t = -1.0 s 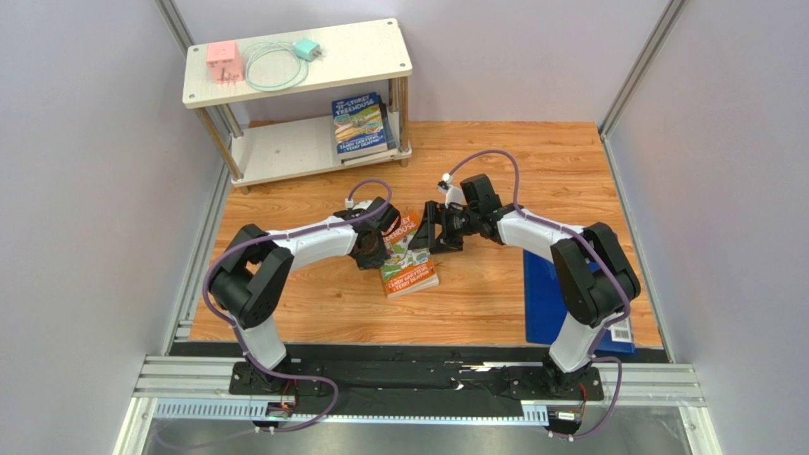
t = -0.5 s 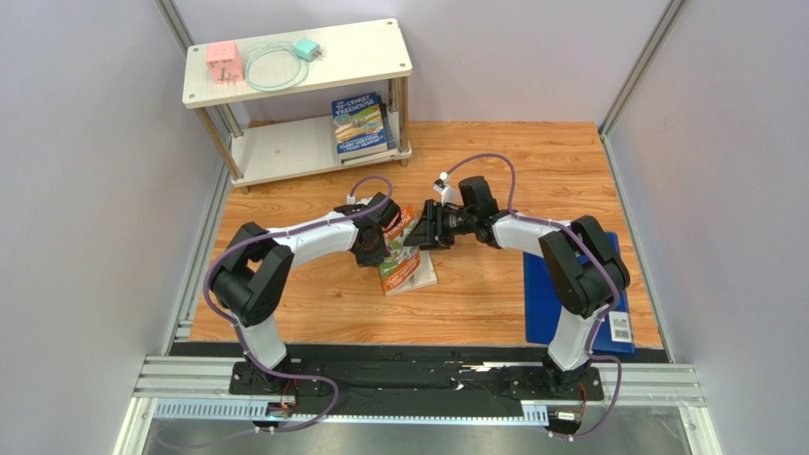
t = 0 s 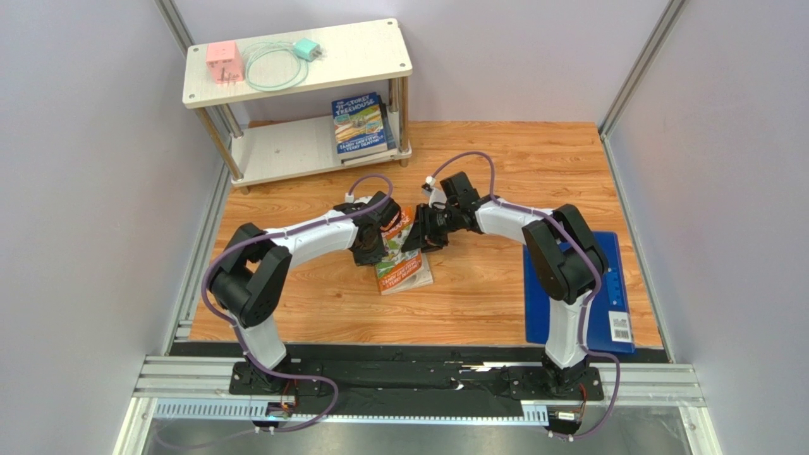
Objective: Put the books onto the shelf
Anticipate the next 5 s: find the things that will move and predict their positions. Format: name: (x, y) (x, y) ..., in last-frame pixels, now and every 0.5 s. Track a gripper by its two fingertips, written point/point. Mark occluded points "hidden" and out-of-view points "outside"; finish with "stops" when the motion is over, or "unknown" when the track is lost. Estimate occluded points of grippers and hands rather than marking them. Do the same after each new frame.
orange paperback book: (401, 253) (399, 254) (397, 253) (394, 232) (395, 215) (401, 211) (389, 191) (371, 160) (365, 135) (362, 114) (359, 105)
robot's left gripper: (373, 263)/(373, 263) (372, 261)/(372, 261) (343, 264)/(375, 254) (355, 257)/(376, 248) (374, 239)/(389, 232) (392, 230)/(393, 229) (380, 218)/(382, 217) (349, 175)/(350, 173) (350, 158)/(350, 155) (344, 123)/(343, 119) (342, 109)/(340, 106)
robot's right gripper: (403, 251)/(408, 253) (412, 256)/(415, 257) (406, 254)/(407, 254) (405, 223)/(406, 224) (401, 213)/(401, 214) (406, 211)/(407, 212) (410, 214)/(425, 221) (413, 219)/(428, 226) (417, 223)/(432, 231) (420, 226)/(435, 234) (425, 226)/(439, 235)

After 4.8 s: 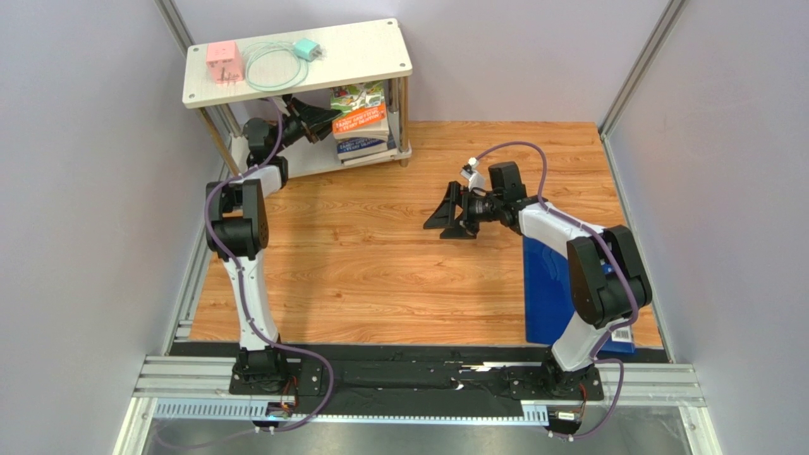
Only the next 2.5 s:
robot's left gripper: (342, 114)/(340, 111) (343, 112)/(342, 108) (344, 122)/(344, 118) (345, 132)/(343, 109) (331, 146)/(340, 121) (329, 179)/(351, 162)

